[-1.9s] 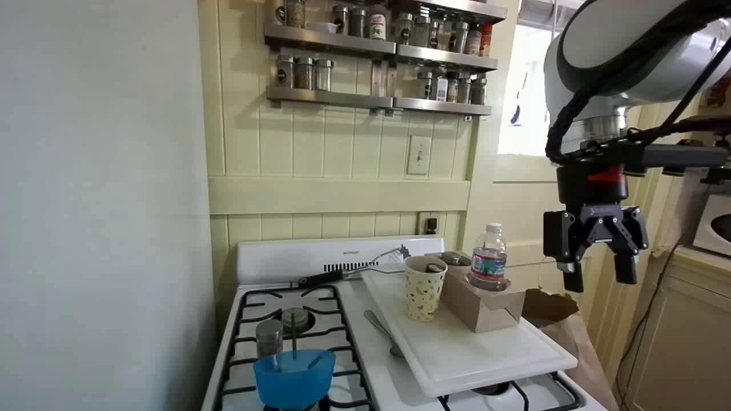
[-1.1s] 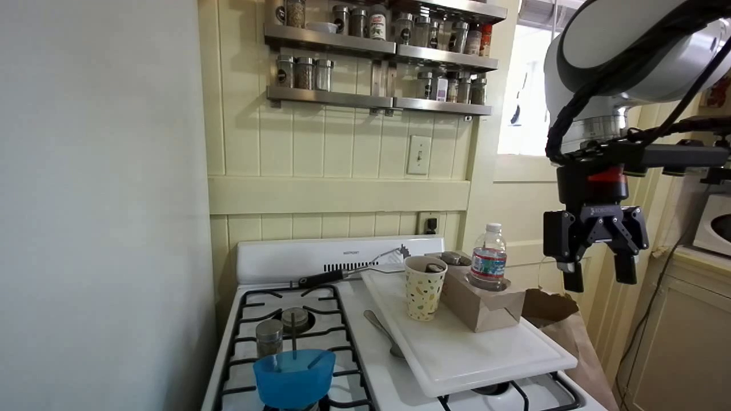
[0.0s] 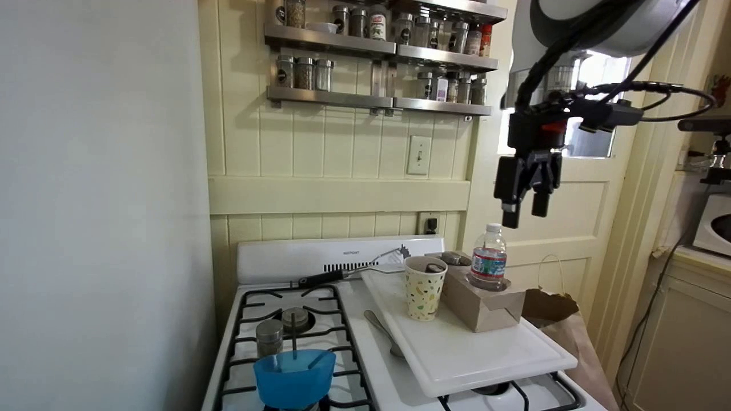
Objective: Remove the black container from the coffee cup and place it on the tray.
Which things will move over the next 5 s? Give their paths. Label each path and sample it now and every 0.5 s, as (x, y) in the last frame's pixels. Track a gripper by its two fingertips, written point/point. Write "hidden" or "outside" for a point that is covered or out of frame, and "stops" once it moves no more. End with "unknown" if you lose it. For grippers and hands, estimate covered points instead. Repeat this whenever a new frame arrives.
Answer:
gripper: (539, 217)/(513, 228) (518, 209)/(494, 220) (489, 199)/(469, 210) (463, 204)/(453, 214) (455, 218)/(445, 229) (441, 239)/(430, 252) (439, 246)/(425, 260) (428, 248)/(413, 262) (423, 247)/(416, 262) (425, 247)/(417, 262) (430, 251)/(421, 264)

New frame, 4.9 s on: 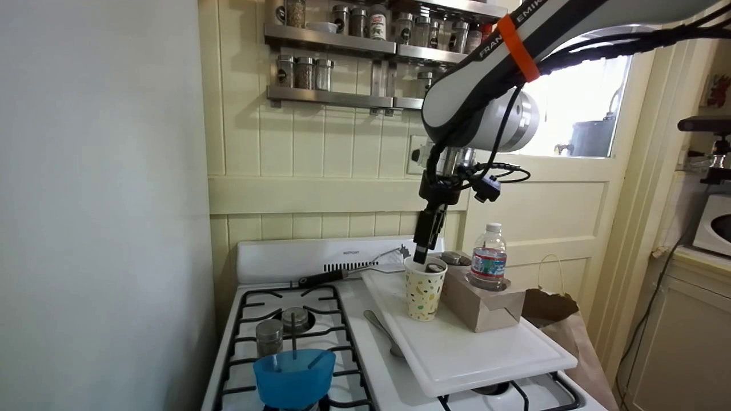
black cylindrical container: (428, 289) (428, 289) (427, 289) (427, 285) (428, 274) (429, 263) (431, 226) (425, 225) (434, 265) (447, 286) (454, 303)
gripper: (428, 249)/(420, 263) (432, 258)/(424, 269) (431, 262)/(423, 273) (433, 264)/(426, 273) (433, 268)/(428, 274) (433, 245)/(428, 253) (435, 199)/(430, 208) (422, 194)/(418, 203) (435, 238)/(433, 248) (451, 262)/(444, 273) (462, 277)/(453, 286)

